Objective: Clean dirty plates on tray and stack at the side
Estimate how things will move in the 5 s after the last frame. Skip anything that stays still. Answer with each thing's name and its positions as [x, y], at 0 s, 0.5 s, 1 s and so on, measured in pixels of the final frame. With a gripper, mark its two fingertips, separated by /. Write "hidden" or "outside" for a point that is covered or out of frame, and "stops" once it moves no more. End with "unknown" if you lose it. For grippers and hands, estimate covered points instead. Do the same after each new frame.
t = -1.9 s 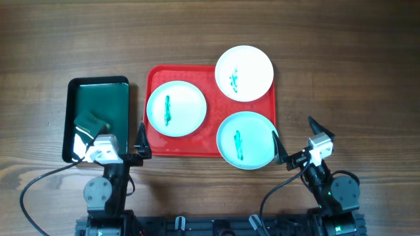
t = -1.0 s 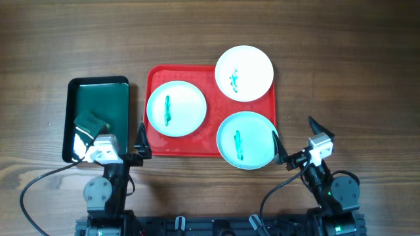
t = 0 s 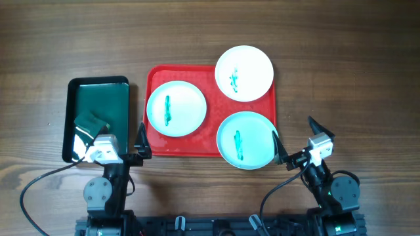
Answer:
robot's left gripper: [107, 127]/[140, 124] [107, 127]/[140, 124] [107, 126]/[140, 123] [100, 118]/[136, 114] [91, 98]/[128, 87] [121, 96]/[151, 82] [84, 120]/[103, 100] [84, 122]/[97, 107] [92, 119]/[98, 112] [85, 120]/[92, 113] [94, 134]/[100, 128]
robot's right gripper: [274, 131]/[308, 117] [274, 131]/[308, 117] [274, 130]/[308, 117] [277, 117]/[313, 103] [269, 78]/[304, 68] [253, 68]/[283, 65] [211, 91]/[224, 90] [200, 107]/[206, 106] stops

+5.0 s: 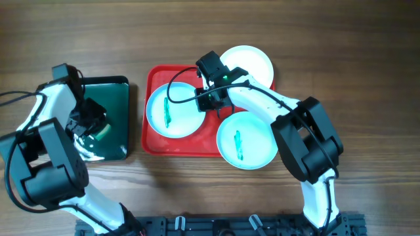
green sponge: [95, 128] [96, 127] [96, 128] [97, 131] [117, 110] [143, 105] [169, 116] [169, 121] [169, 121] [167, 100] [180, 114]
robot's left gripper: [94, 134]/[100, 128] [88, 126]/[98, 117] [93, 130]/[100, 124] [98, 130]/[98, 130] [102, 99]/[102, 99] [161, 98]/[161, 98] [173, 112]/[173, 112] [168, 118]/[168, 118] [170, 118]/[170, 118] [167, 97]/[167, 97] [182, 125]/[182, 125]

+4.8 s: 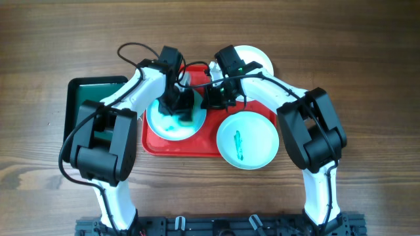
green sponge: [184, 117] [172, 107] [175, 111] [174, 114] [161, 105] [158, 109] [171, 105] [175, 110] [162, 111] [150, 96] [134, 94]
robot's left gripper: [190, 115]/[190, 115] [156, 108]/[156, 108] [191, 103]/[192, 103] [163, 117]/[163, 117] [185, 97]/[185, 97] [176, 125]/[176, 125] [163, 98]/[163, 98] [192, 117]/[192, 117] [154, 109]/[154, 109] [154, 83]/[154, 83] [128, 89]/[128, 88]
robot's right gripper: [202, 107]/[203, 107] [201, 108]/[201, 108] [203, 106]/[203, 106] [201, 108]/[201, 108] [203, 106]/[204, 106] [201, 109]/[201, 109] [202, 107]/[203, 107] [201, 108]/[201, 108] [200, 109]/[200, 109] [201, 109]/[201, 109] [194, 117]/[194, 117]

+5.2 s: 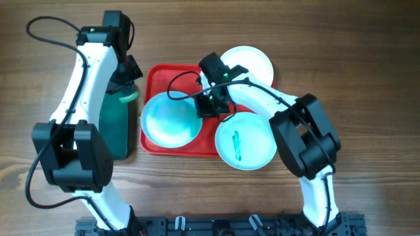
light blue plate: [171, 119] [192, 94] [200, 76] [200, 73] [190, 95] [226, 82] [294, 90] [311, 100] [312, 106] stops
light green plate: [246, 141] [246, 141] [246, 141] [246, 141] [246, 141] [246, 141] [246, 141] [246, 141] [246, 141] [244, 141] [232, 139]
green sponge: [128, 94] [129, 94] [130, 93] [131, 93] [131, 93] [144, 89] [156, 86] stops
robot's left gripper: [125, 89]/[125, 89] [124, 90]/[124, 90] [128, 89]/[128, 89] [128, 89]/[128, 88] [128, 89]/[128, 88] [142, 84]/[142, 84] [156, 79]/[156, 79] stops
robot's right gripper: [200, 116]/[200, 116] [223, 82]/[223, 82] [220, 71]/[220, 71] [215, 71]/[215, 71] [207, 80]/[207, 80] [245, 77]/[245, 77] [335, 100]/[335, 100] [336, 121]/[342, 126] [296, 114]/[302, 117] [273, 147]/[278, 147] [270, 144]/[271, 145]

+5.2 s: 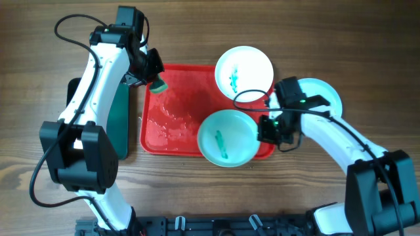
light green plate: [228, 138] [189, 119] [190, 122] [189, 113] [188, 109] [187, 111] stops
green sponge: [157, 85] [157, 85] [157, 85] [164, 88] [168, 101] [178, 113] [185, 120] [185, 126] [192, 122] [190, 104] [198, 102]
robot's left gripper: [156, 79]/[156, 79] [156, 79]/[156, 79] [156, 79]/[156, 79] [158, 79]/[158, 79] [166, 98]/[166, 98] [176, 114]/[176, 114] [192, 108]/[192, 108] [168, 116]/[168, 116] [198, 116]/[198, 116] [174, 116]/[174, 116] [200, 101]/[200, 101]
robot's right gripper: [257, 138]/[258, 138] [218, 124]/[219, 124] [213, 113]/[217, 112] [215, 115]/[216, 115] [215, 111]/[216, 111] stops

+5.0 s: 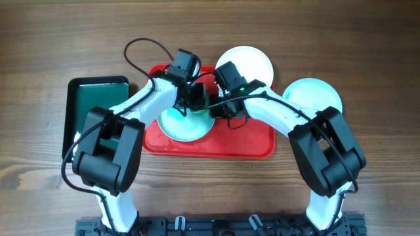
light green plate: [186, 113] [185, 113] [185, 114] [186, 117] [184, 116] [189, 115] [218, 100] [223, 91] [207, 107] [254, 107] [315, 102]
green sponge: [198, 102] [198, 106] [196, 112] [181, 123] [190, 104] [155, 84] [158, 81] stops
robot's left gripper: [200, 101]/[200, 101] [189, 124]/[189, 124] [188, 105]/[189, 105] [188, 124]/[189, 124] [182, 104]/[182, 104] [153, 77]/[153, 77] [156, 74]/[156, 74] stops
robot's right gripper: [214, 112]/[214, 112] [213, 113]/[213, 113] [213, 112]/[213, 112] [213, 113]/[213, 113] [212, 113]/[212, 113] [210, 116]/[211, 116] [253, 93]/[253, 93] [247, 86]/[247, 86] [234, 88]/[234, 88] [247, 100]/[247, 100] [350, 119]/[350, 119]

